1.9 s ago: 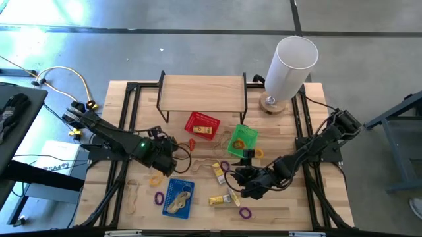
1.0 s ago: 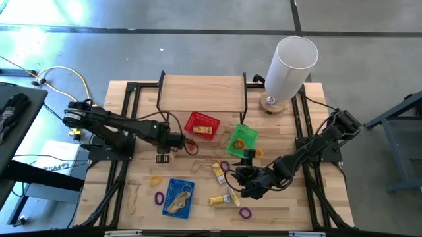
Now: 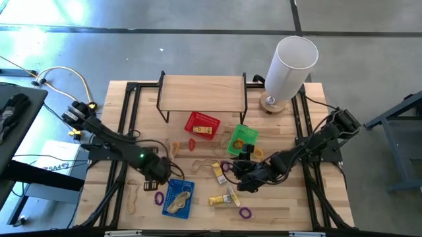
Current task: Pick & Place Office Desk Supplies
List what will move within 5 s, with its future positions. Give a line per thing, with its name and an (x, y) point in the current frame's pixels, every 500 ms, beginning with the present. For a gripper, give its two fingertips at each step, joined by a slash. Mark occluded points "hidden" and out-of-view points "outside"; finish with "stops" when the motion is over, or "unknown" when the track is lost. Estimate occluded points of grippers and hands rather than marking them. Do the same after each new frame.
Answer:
yellow hair tie: hidden hidden hidden hidden hidden hidden (204, 157) (205, 156) (208, 155) (212, 156) (215, 157)
robot's left gripper: (156, 169)/(156, 175) (156, 173)/(155, 178) (158, 174)/(157, 179) (155, 173)/(155, 175) (159, 177)/(159, 177) (173, 166)/(173, 166) (199, 155)/(199, 155) (206, 148)/(207, 148) (210, 150)/(210, 150) (210, 152)/(210, 154) (210, 151)/(211, 159)
robot's right gripper: (229, 167)/(231, 160) (229, 168)/(231, 160) (229, 168)/(231, 160) (229, 168)/(231, 160) (229, 168)/(231, 160) (229, 168)/(230, 160) (213, 168)/(216, 160) (206, 160)/(209, 152) (206, 155)/(208, 151) (207, 155)/(207, 155) (217, 160)/(217, 160)

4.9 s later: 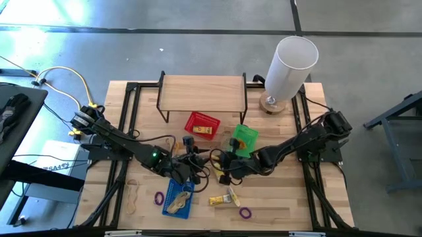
yellow hair tie: (215, 157) hidden hidden hidden hidden hidden (245, 146) stops
robot's left gripper: (210, 151)/(211, 158) (206, 160)/(206, 168) (205, 165)/(205, 172) (204, 167)/(204, 175) (201, 167)/(201, 175) (198, 166)/(199, 174) (198, 166)/(198, 174) (196, 171)/(196, 179) (188, 173)/(188, 180) (182, 161)/(181, 169) (177, 164)/(176, 172)
robot's right gripper: (213, 159)/(213, 159) (236, 152)/(236, 151) (246, 139)/(246, 139) (243, 140)/(244, 140) (243, 143)/(246, 140) (240, 143)/(246, 134) (224, 171)/(223, 160) (210, 170)/(208, 159) (206, 169)/(203, 158) (204, 174)/(201, 164) (208, 179)/(206, 168)

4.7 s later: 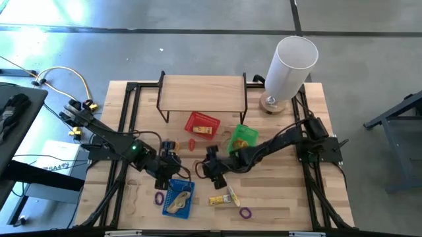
beige rubber band: (204, 165) (204, 165) (204, 165) (204, 165) (204, 165) (205, 166) (205, 176) (202, 184) stops
robot's left gripper: (180, 164)/(179, 171) (176, 163)/(174, 170) (179, 167)/(178, 174) (179, 176)/(177, 183) (180, 177)/(178, 184) (180, 177)/(178, 185) (181, 178)/(178, 185) (192, 184)/(189, 191) (200, 183)/(197, 189) (198, 186)/(197, 188) (198, 186)/(198, 187)
robot's right gripper: (204, 174)/(202, 164) (208, 180)/(206, 170) (203, 175)/(202, 165) (203, 171)/(201, 161) (205, 171)/(205, 163) (205, 167)/(205, 167) (204, 177)/(204, 177) (202, 186)/(202, 186) stops

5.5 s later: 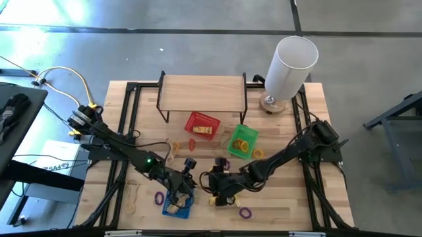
beige rubber band: (198, 186) (196, 183) (189, 172) (183, 187) (183, 191) (183, 193) (182, 194) (182, 194) (182, 194) hidden hidden
robot's left gripper: (199, 187)/(199, 187) (200, 182)/(200, 182) (188, 180)/(188, 180) (182, 193)/(182, 193) (183, 195)/(183, 195) (179, 200)/(179, 200) (178, 199)/(178, 199) (177, 197)/(177, 197) (178, 195)/(179, 197) (175, 196)/(178, 201) (166, 202)/(167, 208)
robot's right gripper: (204, 187)/(204, 176) (222, 167)/(227, 156) (238, 157)/(244, 147) (230, 148)/(235, 138) (224, 148)/(229, 137) (223, 149)/(227, 138) (223, 150)/(227, 139) stops

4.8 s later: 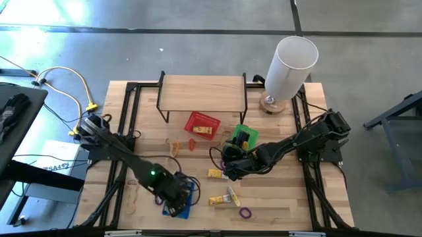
purple hair tie: (159, 198) hidden hidden hidden hidden hidden hidden hidden hidden hidden (169, 170)
robot's left gripper: (173, 198)/(175, 203) (155, 198)/(155, 204) (154, 193)/(153, 200) (155, 188)/(155, 194) (158, 190)/(158, 196) (159, 190)/(159, 196) (159, 191)/(159, 197) (157, 190)/(158, 195) (158, 191)/(158, 192) (154, 191)/(154, 191) (156, 169)/(156, 170)
robot's right gripper: (222, 152)/(226, 141) (222, 156)/(226, 145) (222, 156)/(226, 145) (221, 156)/(225, 145) (221, 156)/(225, 145) (221, 158)/(225, 147) (221, 158)/(225, 147) (219, 159)/(223, 148) stops

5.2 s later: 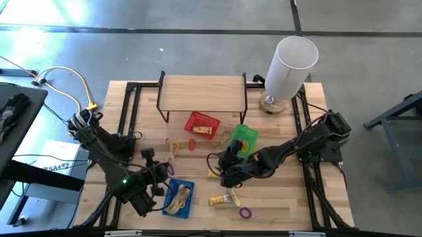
purple hair tie: (169, 170) (183, 171) (191, 170) (193, 167) (193, 167) (199, 166) (214, 163) hidden hidden hidden hidden
robot's left gripper: (169, 163)/(169, 163) (187, 169)/(187, 169) (190, 165)/(190, 165) (191, 163)/(191, 163) (192, 163)/(192, 163) (192, 165)/(192, 165) (193, 167)/(195, 175) (195, 176)/(195, 185) (195, 181)/(195, 190) stops
robot's right gripper: (215, 166)/(218, 155) (197, 178)/(199, 165) (193, 178)/(195, 166) (192, 172)/(194, 162) (193, 169)/(193, 168) (194, 169)/(194, 168) (207, 168)/(207, 168) (240, 149)/(240, 149) (241, 144)/(241, 144) (243, 144)/(245, 141) (243, 161)/(247, 152)

